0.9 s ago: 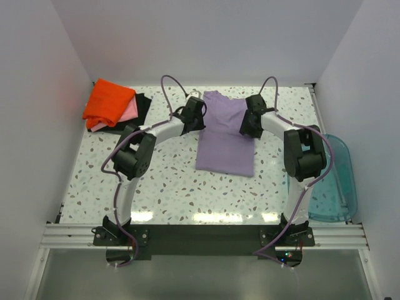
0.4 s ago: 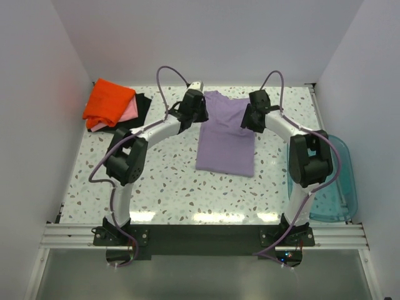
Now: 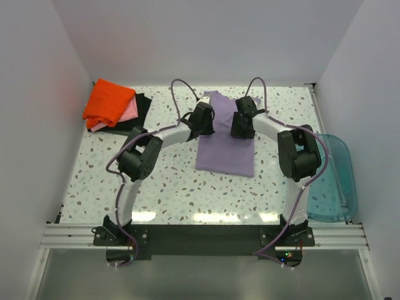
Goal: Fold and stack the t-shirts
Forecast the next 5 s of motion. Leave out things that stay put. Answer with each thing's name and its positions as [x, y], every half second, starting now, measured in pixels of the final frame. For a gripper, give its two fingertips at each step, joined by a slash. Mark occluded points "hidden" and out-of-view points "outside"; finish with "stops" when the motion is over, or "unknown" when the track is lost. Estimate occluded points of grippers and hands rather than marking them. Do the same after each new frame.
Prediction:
purple t-shirt: [227, 134] [220, 144] [214, 151] [211, 154] stops
robot's left gripper: [211, 129]/[213, 129] [197, 141]/[198, 140] [185, 154]/[186, 154] [184, 155]/[185, 154] [180, 150]/[187, 148] [169, 169]/[179, 167] [172, 192]/[182, 191] [177, 192]/[184, 191] [182, 193]/[182, 193] [183, 204]/[183, 204] [186, 163]/[186, 163]
robot's right gripper: [234, 135]/[244, 137] [227, 141]/[238, 142] [223, 156]/[236, 156] [230, 151]/[240, 153] [232, 150]/[246, 153] [234, 176]/[248, 179] [237, 196]/[248, 201] [233, 194]/[240, 199] [236, 198]/[236, 198] [244, 199]/[244, 199] [247, 174]/[247, 174]

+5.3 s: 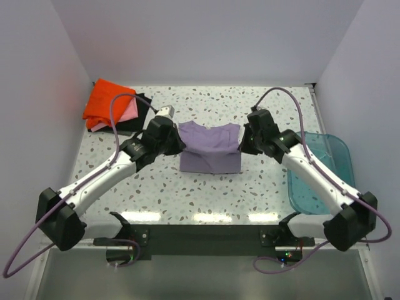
purple t-shirt: [210, 149] [208, 139] [208, 136] [208, 136] [203, 132] [186, 120] [166, 107] [148, 97] [128, 92] [116, 98] [116, 98]
robot's left gripper: [184, 145]/[184, 145] [178, 111]/[194, 106] [165, 118]/[181, 112] [172, 131]/[188, 128] [188, 132]/[198, 132] [182, 120]/[183, 120] [151, 90]/[152, 90] [140, 77]/[140, 77] [97, 74]/[104, 74] [85, 86]/[106, 79] [131, 98]/[153, 92]
robot's right gripper: [240, 148]/[240, 148] [230, 112]/[239, 114] [228, 125]/[243, 128] [228, 135]/[243, 137] [229, 133]/[244, 136] [228, 127]/[244, 131] [225, 117]/[241, 121] [214, 108]/[230, 111] [205, 106]/[221, 108] [210, 119]/[227, 121] [223, 126]/[242, 128]

